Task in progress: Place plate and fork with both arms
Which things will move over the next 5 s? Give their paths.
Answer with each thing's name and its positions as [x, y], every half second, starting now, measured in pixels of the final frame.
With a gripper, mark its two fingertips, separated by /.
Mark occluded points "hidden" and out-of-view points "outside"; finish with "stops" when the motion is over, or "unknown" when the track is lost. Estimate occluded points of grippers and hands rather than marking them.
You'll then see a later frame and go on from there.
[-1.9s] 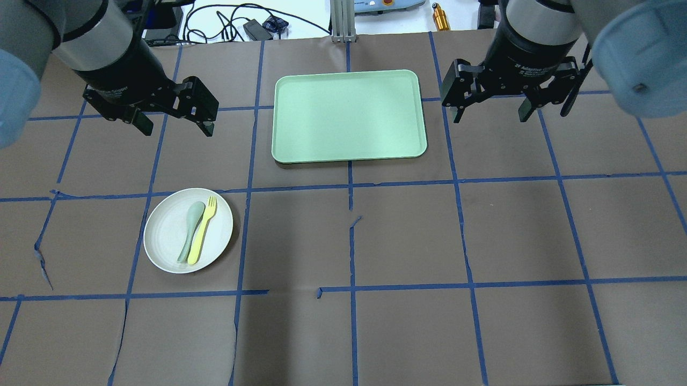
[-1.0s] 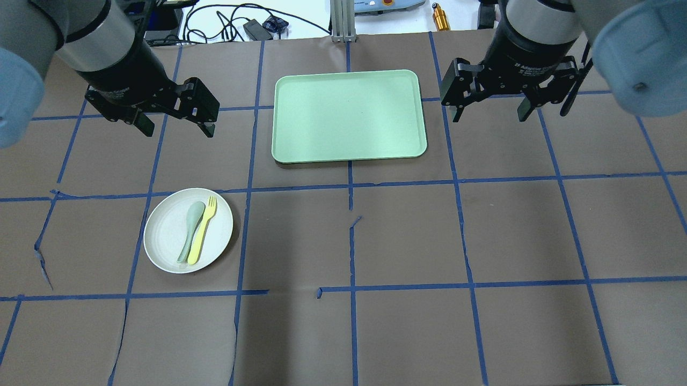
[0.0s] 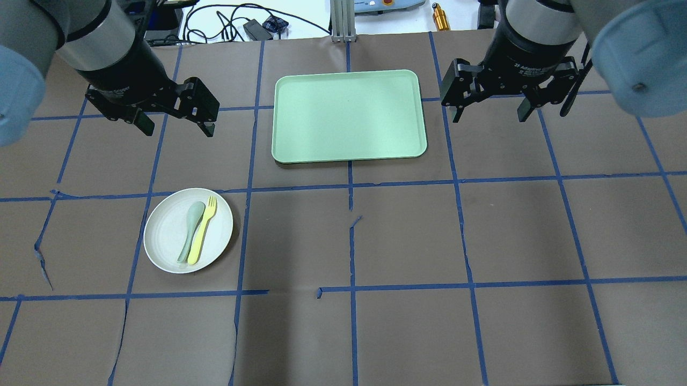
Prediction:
white round plate: [188, 231] [188, 231] [188, 231] [187, 232] [185, 234] [213, 206] [261, 159] [307, 123] [339, 108] stops
yellow plastic fork: [202, 231] [202, 231] [202, 231] [200, 232] [197, 235] [224, 207] [271, 159] [315, 123] [344, 110] stops
pale green spoon: [191, 229] [191, 229] [191, 229] [189, 231] [186, 234] [213, 207] [258, 163] [303, 128] [334, 114] stops
robot's left gripper: [154, 131]/[209, 131] [149, 135]/[203, 134] [117, 174]/[158, 173] [126, 221]/[157, 223] [137, 233]/[156, 234] [150, 224]/[152, 224] [199, 170]/[200, 169] [272, 121]/[274, 120] [301, 113]/[302, 113] [292, 107]/[306, 104] [243, 90]/[281, 85]

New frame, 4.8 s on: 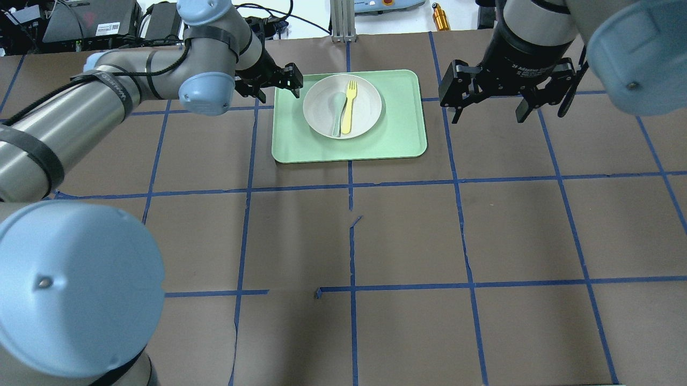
yellow plastic fork: [349, 107] [349, 107] [349, 107] [349, 107] [349, 107] [349, 107] [349, 107] [349, 107] [349, 107] [351, 105] [361, 94]
robot's left gripper: [264, 98]/[294, 93] [222, 81]/[269, 76] [200, 110]/[256, 107] [195, 121]/[252, 119] stops
robot's right gripper: [456, 118]/[516, 118] [455, 118]/[515, 118] [455, 117]/[515, 117] [453, 117]/[511, 116] [396, 93]/[444, 91] [353, 95]/[391, 94] [337, 106]/[370, 107] [340, 115]/[367, 114] [344, 119]/[364, 118] [347, 121]/[363, 121] [354, 115]/[357, 115]

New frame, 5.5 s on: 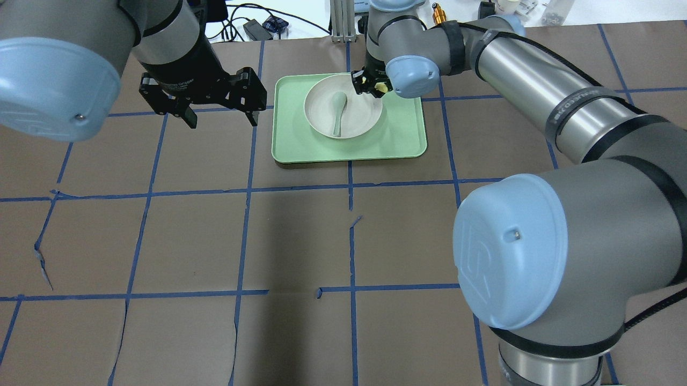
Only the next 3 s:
yellow plastic fork: [380, 72] [399, 84] [401, 105] stops
robot's right gripper: [377, 95]/[380, 95] [400, 109]/[404, 108] [399, 122]/[410, 121] [390, 123]/[422, 119] [404, 93]/[446, 88] [451, 82]/[506, 78] [463, 104]/[522, 101]

